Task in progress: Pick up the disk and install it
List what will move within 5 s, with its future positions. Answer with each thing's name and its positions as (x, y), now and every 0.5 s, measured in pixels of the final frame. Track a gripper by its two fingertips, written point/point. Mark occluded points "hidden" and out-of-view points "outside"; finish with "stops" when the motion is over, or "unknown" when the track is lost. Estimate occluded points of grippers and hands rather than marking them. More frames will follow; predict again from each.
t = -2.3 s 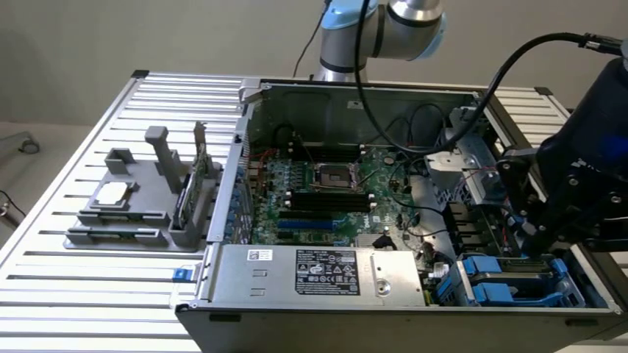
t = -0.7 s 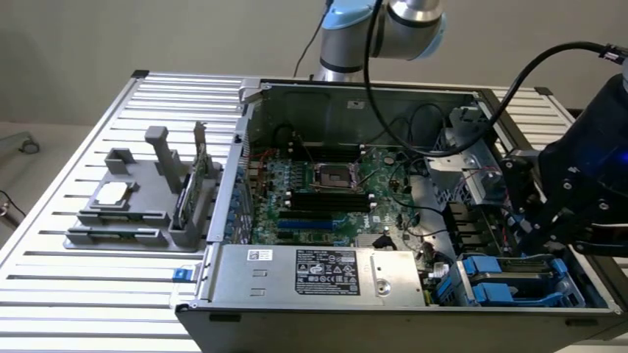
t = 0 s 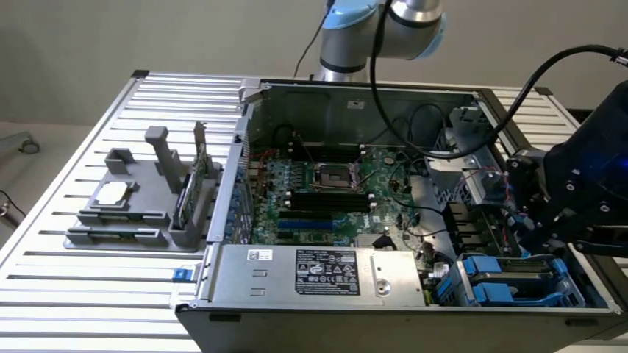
gripper: (525, 248)/(525, 247) (527, 246)/(527, 246) (529, 247)/(528, 246) (532, 247)/(531, 246) (535, 247)/(534, 246) (535, 247)/(535, 246) (535, 247)/(535, 246) (536, 247)/(534, 246) (540, 252)/(529, 242) (539, 256)/(527, 246) (541, 259)/(529, 249)

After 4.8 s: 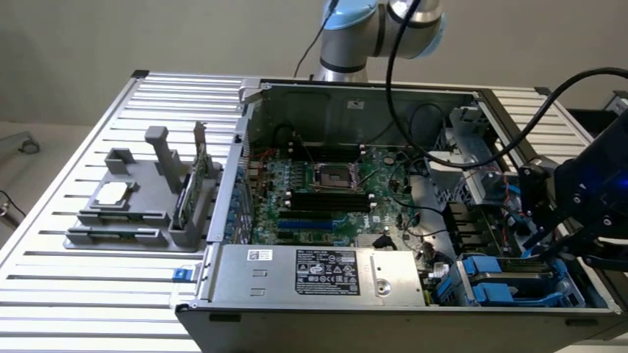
gripper: (539, 258)/(528, 248) (543, 259)/(532, 249) (548, 260)/(536, 250) (548, 260)/(537, 250) (552, 263)/(534, 247) (550, 263)/(533, 247) (548, 261)/(531, 245) stops

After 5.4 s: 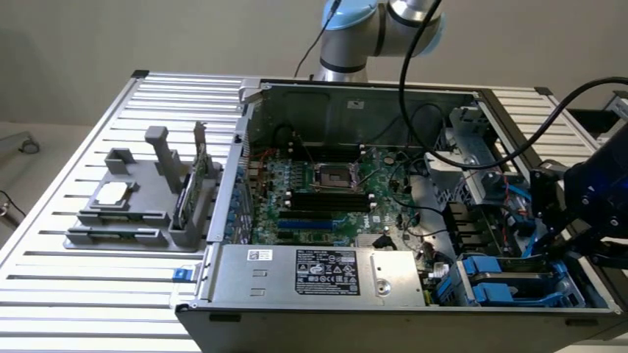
gripper: (548, 257)/(538, 248) (546, 256)/(540, 251) (545, 256)/(539, 251) (543, 255)/(538, 251) (540, 253)/(535, 249) (538, 251)/(533, 246) (535, 250)/(531, 245) (533, 251)/(528, 246) (530, 251)/(525, 246) stops

